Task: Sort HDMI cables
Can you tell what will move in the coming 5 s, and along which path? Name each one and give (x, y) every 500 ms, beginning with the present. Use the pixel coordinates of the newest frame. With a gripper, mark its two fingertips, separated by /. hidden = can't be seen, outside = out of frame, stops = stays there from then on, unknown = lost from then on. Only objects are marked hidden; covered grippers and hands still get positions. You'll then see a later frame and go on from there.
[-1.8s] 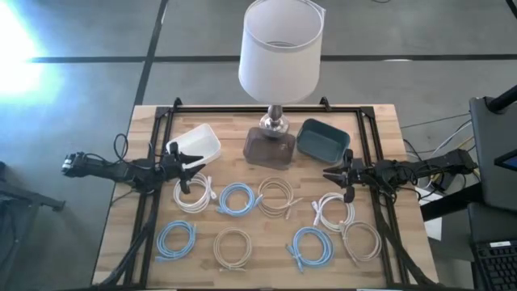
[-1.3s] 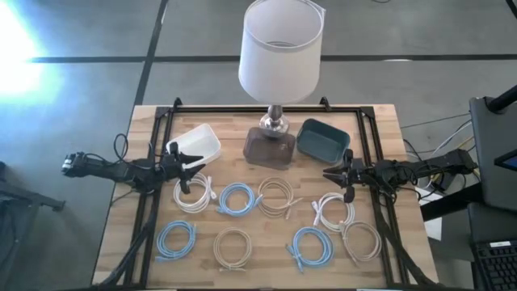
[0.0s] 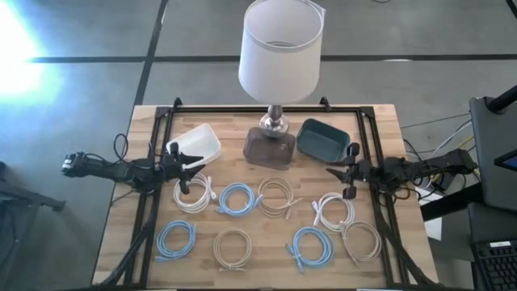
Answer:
white coiled cable: (194, 194) (194, 194) (194, 194) (194, 194) (194, 194) (198, 190) (198, 170) (192, 146) (188, 136) (192, 140) (192, 147)
robot's left gripper: (204, 160)/(206, 166) (201, 153)/(204, 158) (205, 158)/(207, 164) (213, 180)/(214, 186) (202, 195)/(205, 201) (206, 202)/(207, 207) (209, 187)/(209, 187) (201, 153)/(202, 154) (196, 146)/(197, 147) (198, 148)/(199, 149) (198, 144)/(202, 149)
robot's right gripper: (326, 168)/(327, 164) (334, 151)/(336, 147) (326, 153)/(329, 145) (321, 153)/(324, 145) (314, 163)/(316, 155) stops

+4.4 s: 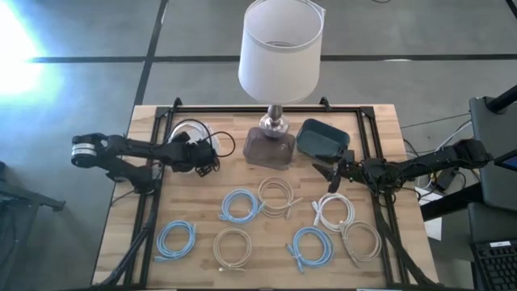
white coiled cable: (191, 139) (192, 145) (192, 151) stops
white coiled cable: (334, 213) (334, 213) (334, 213) (334, 213) (335, 212) (336, 210) (336, 209) (335, 209) (317, 198) (298, 185) (288, 173)
robot's left gripper: (198, 148)/(199, 149) (198, 145)/(202, 150) (203, 138)/(208, 145) (209, 133)/(214, 139) (208, 135)/(213, 141) (210, 135)/(215, 141) (211, 135)/(216, 141) (211, 135)/(216, 141) (224, 139)/(228, 146) (251, 154)/(253, 161) (265, 166)/(266, 173)
robot's right gripper: (312, 164)/(315, 157) (312, 164)/(315, 157) (307, 169)/(309, 160) (308, 208)/(312, 200) (321, 230)/(326, 223) (323, 228)/(328, 220) (325, 223)/(330, 215) (324, 224)/(328, 217) (319, 221)/(320, 220) (291, 197)/(291, 196) (282, 187)/(282, 186)

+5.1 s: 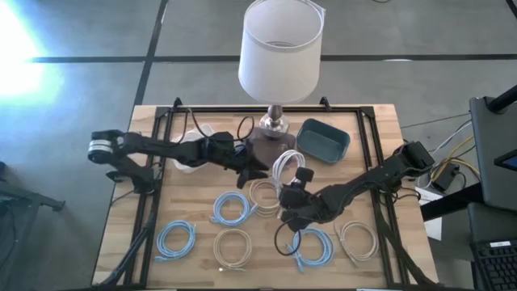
white coiled cable: (288, 173) (284, 175) (284, 175) (288, 177) (270, 166) (210, 141) (202, 147) (201, 146) (199, 149) stops
robot's left gripper: (269, 169)/(269, 175) (275, 171)/(274, 177) (275, 172)/(275, 177) (273, 176)/(273, 176) (255, 165)/(255, 166) (203, 143)/(203, 144) (191, 151)/(191, 151) (191, 149)/(192, 150) (189, 155)/(189, 156) (186, 147)/(188, 151) (179, 138)/(183, 144)
robot's right gripper: (282, 186)/(283, 185) (281, 190)/(281, 188) (280, 191)/(280, 190) (279, 195)/(280, 189) (275, 200)/(277, 191) stops

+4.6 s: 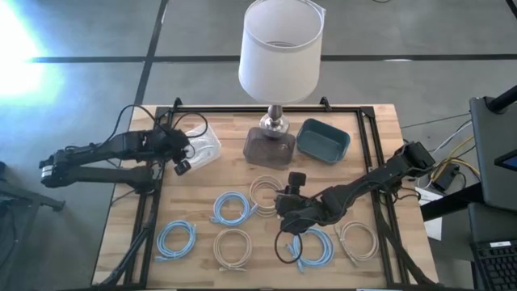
robot's left gripper: (185, 145)/(187, 149) (177, 137)/(182, 142) (179, 138)/(183, 143) (180, 132)/(184, 136) (192, 145)/(194, 149) (186, 140)/(187, 141) (206, 142)/(206, 143) (225, 150)/(225, 152) (229, 148)/(230, 154) stops
robot's right gripper: (275, 198)/(277, 192) (275, 198)/(277, 192) (275, 199)/(277, 192) (275, 199)/(277, 192) (275, 199)/(277, 192) (275, 199)/(277, 192) (275, 201)/(277, 194) (269, 210)/(270, 204) (269, 213)/(269, 207) stops

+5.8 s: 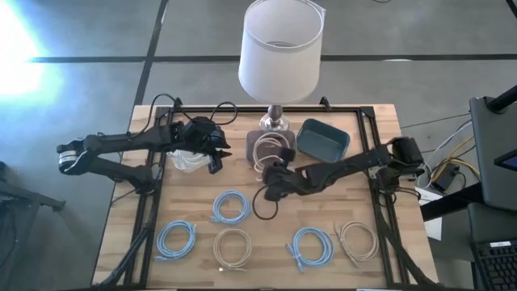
beige coiled cable: (271, 154) (271, 149) (271, 140) (271, 140) (270, 144) stops
robot's right gripper: (266, 167)/(266, 166) (266, 165)/(267, 164) (268, 148)/(268, 147) (263, 153)/(264, 152) (261, 158)/(264, 153) (266, 153)/(270, 147) (270, 159)/(270, 159) (270, 154)/(270, 154) (269, 155)/(269, 155) (288, 178)/(288, 178) (320, 195)/(320, 195)

